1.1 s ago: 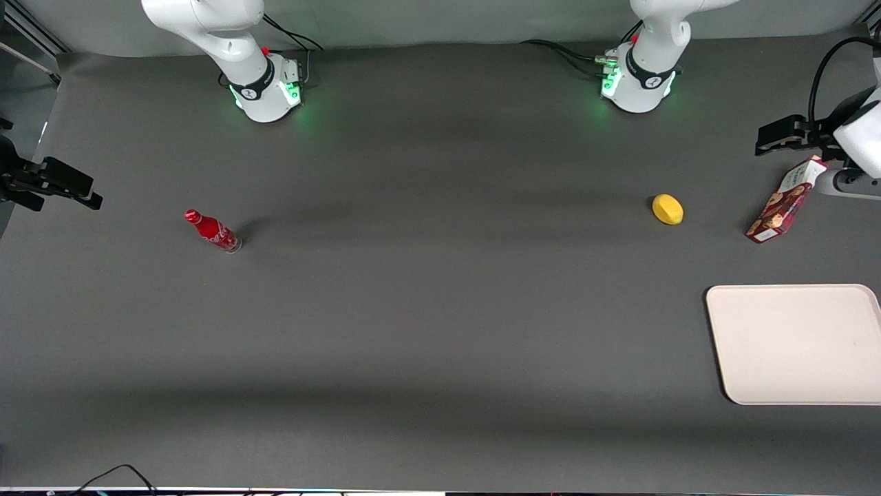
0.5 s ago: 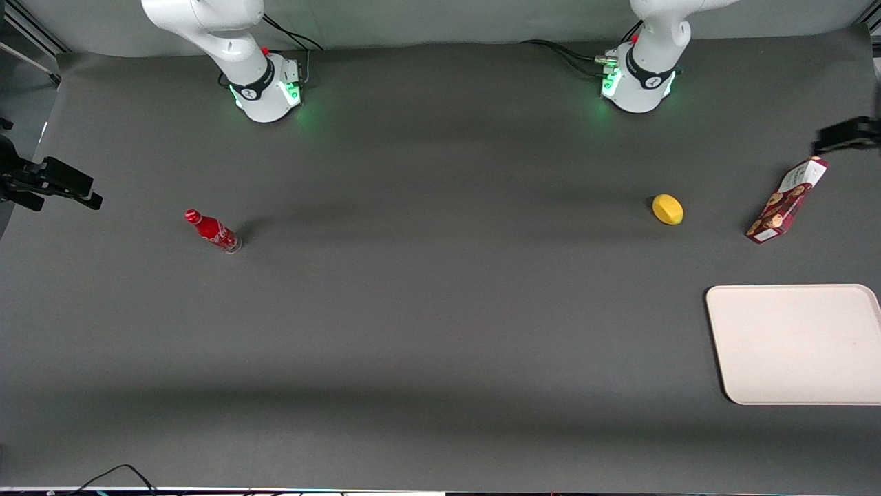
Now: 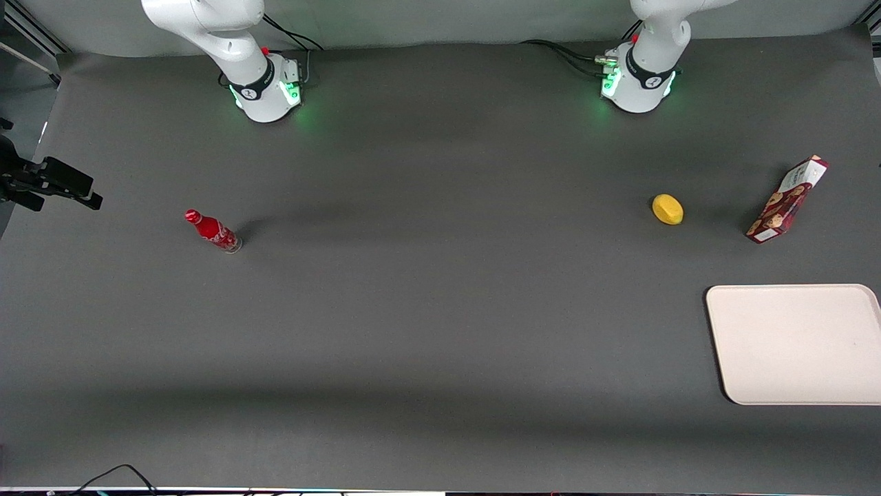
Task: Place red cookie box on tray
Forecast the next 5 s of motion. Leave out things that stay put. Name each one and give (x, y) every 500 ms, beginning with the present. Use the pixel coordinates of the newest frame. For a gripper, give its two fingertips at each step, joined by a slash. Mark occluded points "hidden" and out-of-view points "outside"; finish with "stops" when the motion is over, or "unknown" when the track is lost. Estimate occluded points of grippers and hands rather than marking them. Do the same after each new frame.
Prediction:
red cookie box: (786, 200) (786, 200) (785, 200) (792, 202) (819, 209) hidden (875, 330) (874, 342) stops
right gripper: outside (820, 173)/(827, 162) (784, 191)/(776, 178) (791, 200)/(785, 190) (819, 208)/(814, 198) outside outside outside outside outside (782, 121)/(789, 99)

